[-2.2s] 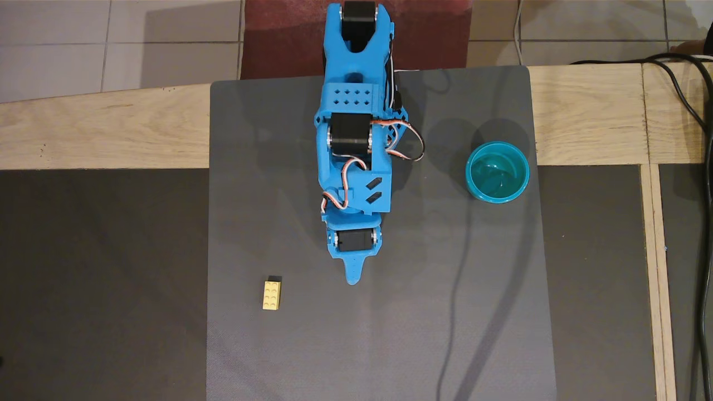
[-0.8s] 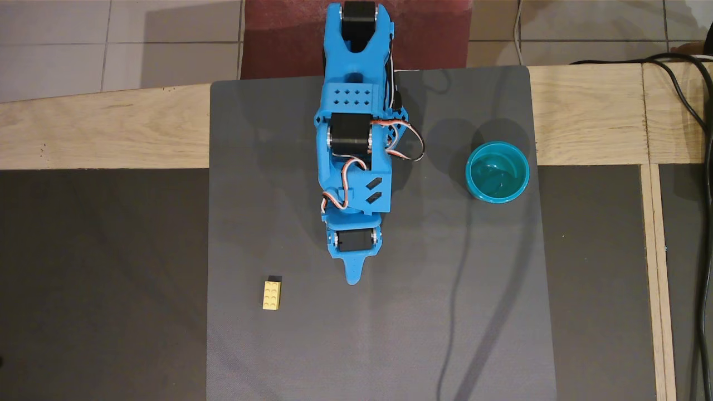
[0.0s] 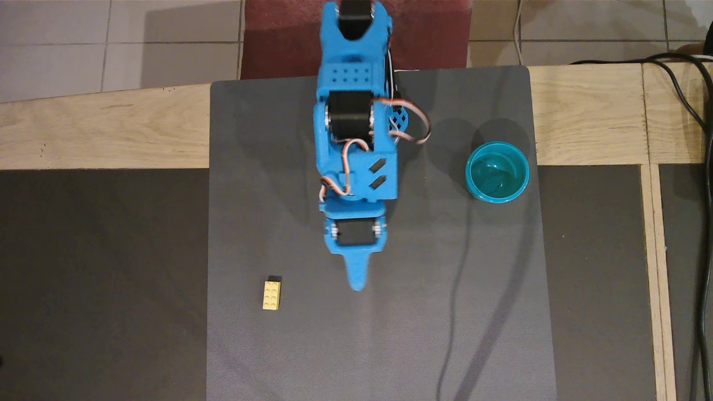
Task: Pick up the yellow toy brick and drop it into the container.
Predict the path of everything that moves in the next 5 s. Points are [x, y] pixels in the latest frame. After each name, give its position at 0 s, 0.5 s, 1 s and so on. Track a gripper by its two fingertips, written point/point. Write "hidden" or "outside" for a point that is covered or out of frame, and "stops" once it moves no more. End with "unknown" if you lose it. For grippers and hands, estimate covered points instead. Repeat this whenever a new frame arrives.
blue robot gripper: [358, 290]/[358, 283] [364, 331]/[363, 319] [311, 317]/[308, 309] [257, 303]/[253, 299] [276, 297]/[256, 289] [289, 297]/[253, 281] [295, 295]/[257, 279] [299, 294]/[258, 281] [286, 294]/[261, 287] [280, 294]/[262, 290] [297, 303]/[280, 301]

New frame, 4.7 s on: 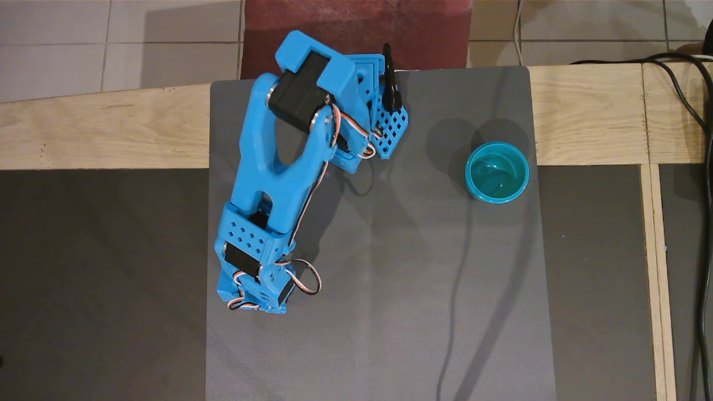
blue robot gripper: [280, 294]/[262, 290] [309, 310]/[292, 309] [388, 245]/[377, 250] [468, 181]/[462, 192] [513, 142]/[511, 157] [507, 140]/[505, 155] [501, 139]/[498, 154] [496, 142]/[494, 157] [493, 147]/[492, 164] [492, 158]/[491, 176] [487, 240]/[476, 234]

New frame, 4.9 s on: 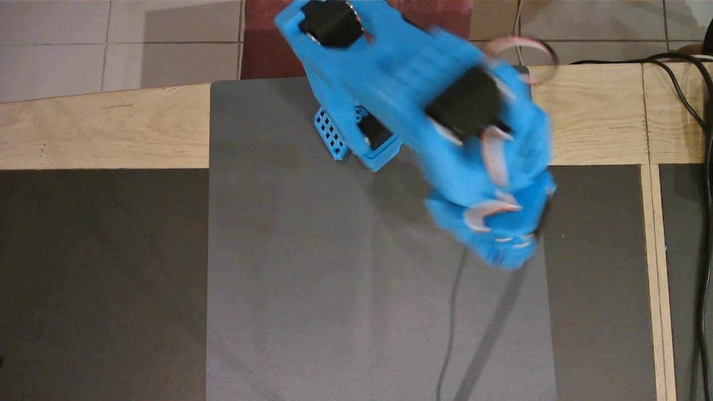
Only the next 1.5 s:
blue robot gripper: [497, 236]/[486, 231] [446, 256]/[439, 249] [395, 276]/[391, 268] [364, 287]/[363, 280]

